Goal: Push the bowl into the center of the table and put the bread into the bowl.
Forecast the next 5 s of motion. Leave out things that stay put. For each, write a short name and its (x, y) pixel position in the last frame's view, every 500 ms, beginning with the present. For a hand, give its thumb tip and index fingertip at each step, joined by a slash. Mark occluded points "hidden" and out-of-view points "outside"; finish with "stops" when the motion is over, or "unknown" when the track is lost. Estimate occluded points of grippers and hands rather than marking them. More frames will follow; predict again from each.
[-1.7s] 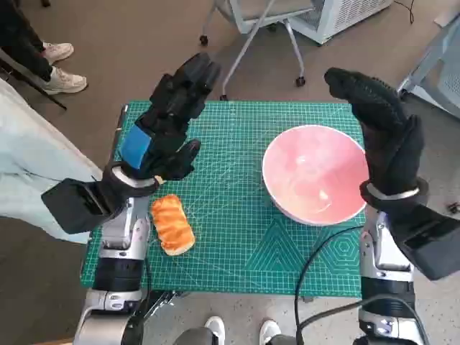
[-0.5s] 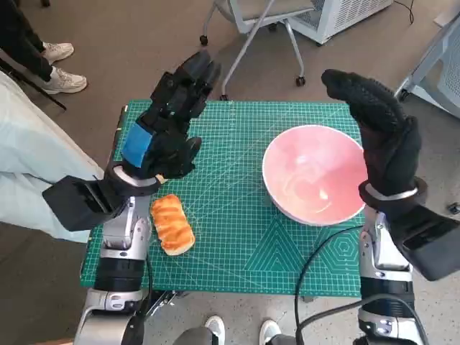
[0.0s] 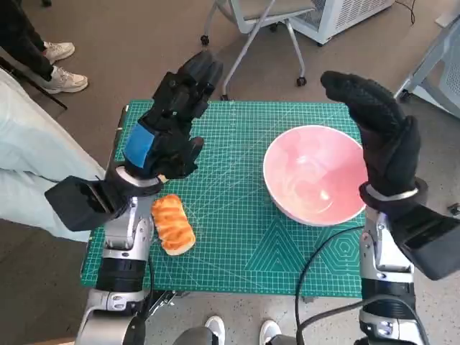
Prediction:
pink bowl: (317, 176) (317, 176) (317, 176) (317, 176) (316, 175) (310, 172) (294, 171) (277, 171) (265, 171) (255, 170) (255, 170)
left robot hand: (201, 139)/(208, 52) (199, 139)/(205, 52) (198, 138)/(202, 52) (196, 138)/(199, 53) (192, 140)/(194, 54) (188, 141)/(188, 56) (183, 142)/(181, 58) (177, 143)/(173, 57) (174, 143)/(170, 58) (175, 144)/(171, 60) (177, 145)/(173, 61)
right robot hand: (413, 118)/(323, 77) (430, 126)/(362, 93) (447, 135)/(401, 109) (449, 141)/(416, 124) (429, 141)/(396, 132) (405, 131)/(373, 122) (390, 124)/(357, 116) (374, 117)/(340, 109) (360, 110)/(326, 103) (349, 103)/(315, 98) (368, 96)/(332, 87)

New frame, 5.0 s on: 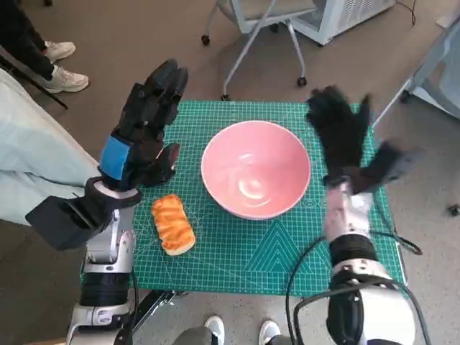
left robot hand: (177, 145)/(173, 61) (185, 143)/(184, 56) (192, 141)/(194, 50) (198, 139)/(202, 46) (196, 137)/(201, 44) (168, 152)/(178, 62) (134, 182)/(159, 104) (126, 214)/(168, 152) (128, 234)/(181, 188) (139, 239)/(192, 203) (149, 240)/(201, 209)
right robot hand: (368, 96)/(332, 87) (381, 102)/(328, 86) (393, 109)/(323, 84) (403, 114)/(319, 83) (399, 114)/(315, 83) (397, 118)/(314, 86) (393, 121)/(312, 88) stops

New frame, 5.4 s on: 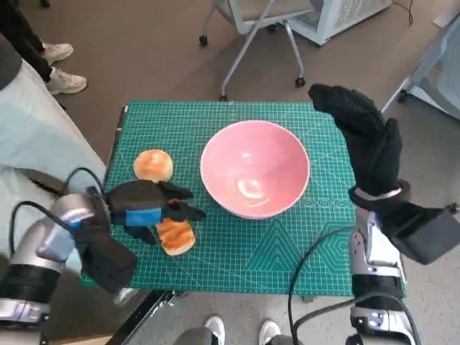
long striped bread: (172, 224) (173, 226) (170, 228) (165, 220) (164, 188) (179, 161) (216, 157) (252, 153) (263, 159) (263, 166) (260, 173)
left robot hand: (155, 243)/(206, 216) (165, 248)/(207, 230) (160, 249)/(197, 237) (156, 242)/(192, 230) (158, 212)/(198, 197) (176, 186)/(218, 169) (209, 182)/(252, 166) (243, 177)/(285, 164) (253, 178)/(299, 160) (249, 175)/(307, 143) (222, 168)/(286, 119)
right robot hand: (393, 119)/(312, 88) (395, 119)/(313, 88) (396, 120)/(315, 88) (398, 121)/(316, 90) (402, 121)/(319, 90) (408, 121)/(324, 90) (414, 123)/(330, 91) (421, 126)/(335, 92) (425, 128)/(340, 92) stops

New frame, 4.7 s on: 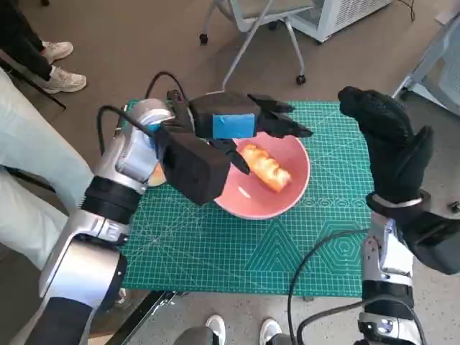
long striped bread: (264, 167) (257, 177) (254, 180) stops
left robot hand: (248, 172)/(312, 134) (205, 165)/(269, 110) (172, 161)/(237, 98) (150, 160)/(203, 97) (145, 163)/(185, 103) (151, 171)/(184, 118) (156, 179)/(186, 128) (158, 189)/(184, 143) (156, 194)/(182, 152) (155, 191)/(178, 163) (149, 188)/(170, 166)

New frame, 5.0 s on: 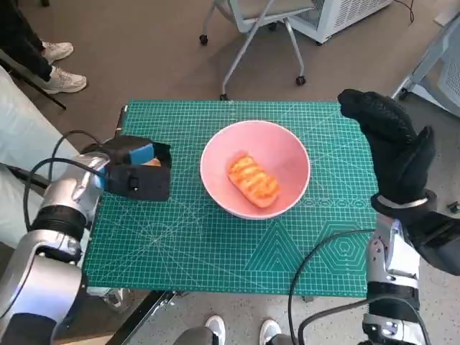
round bread bun: (150, 169) (150, 147) (183, 131) (221, 129) (247, 150) (251, 168) (239, 186) (236, 189) stops
left robot hand: (149, 188)/(170, 166) (142, 162)/(171, 141) (176, 146)/(203, 124) (215, 144)/(242, 125) (239, 165)/(270, 149) (246, 178)/(281, 157) (249, 180)/(295, 136) (245, 172)/(288, 112) (235, 155)/(252, 69) (223, 148)/(232, 57) (211, 142)/(213, 46)
right robot hand: (428, 127)/(341, 93) (427, 129)/(340, 96) (426, 129)/(339, 96) (424, 129)/(337, 96) (423, 130)/(337, 97) (427, 131)/(340, 98) (430, 131)/(343, 97) (428, 127)/(341, 93) (433, 117)/(338, 80) (424, 103)/(328, 67) (415, 90)/(318, 54)

